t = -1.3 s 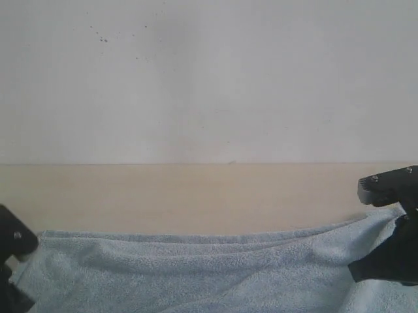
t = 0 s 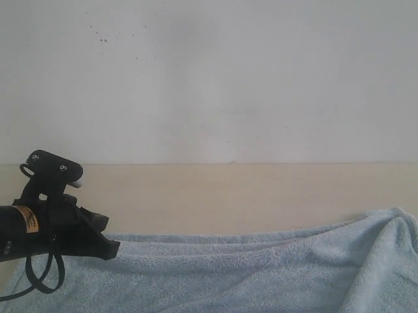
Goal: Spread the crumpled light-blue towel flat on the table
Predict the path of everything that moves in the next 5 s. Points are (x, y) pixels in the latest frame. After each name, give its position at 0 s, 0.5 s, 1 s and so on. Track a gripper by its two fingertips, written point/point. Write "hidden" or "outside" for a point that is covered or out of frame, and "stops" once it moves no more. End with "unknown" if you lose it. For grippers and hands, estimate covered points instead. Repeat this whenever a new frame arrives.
robot's left gripper: (104, 223)/(106, 224) (104, 223)/(106, 224) (104, 223)/(106, 224) (105, 220)/(107, 221) (105, 220)/(107, 221) (104, 223)/(106, 224) (104, 222)/(106, 223) (104, 222)/(106, 223) (112, 206)/(114, 207) (117, 209)/(119, 210) (115, 213)/(118, 213)
robot's right gripper: outside outside outside outside outside outside outside outside outside (250, 222)/(250, 222) (201, 243)/(202, 243)

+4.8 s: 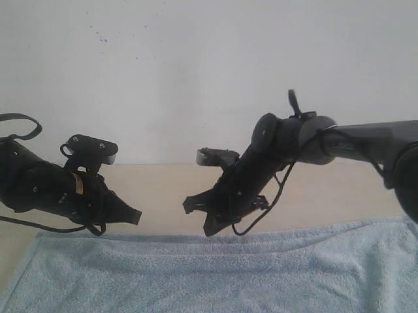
robot's left gripper: (115, 212)/(117, 213) (116, 212)/(118, 213) (114, 213)/(116, 214) (66, 189)/(68, 189) outside outside outside outside outside outside outside
robot's right gripper: (204, 232)/(204, 232) (202, 237)/(203, 237) (211, 216)/(212, 216) (322, 174)/(322, 174) (364, 150)/(364, 150) outside outside outside outside outside outside

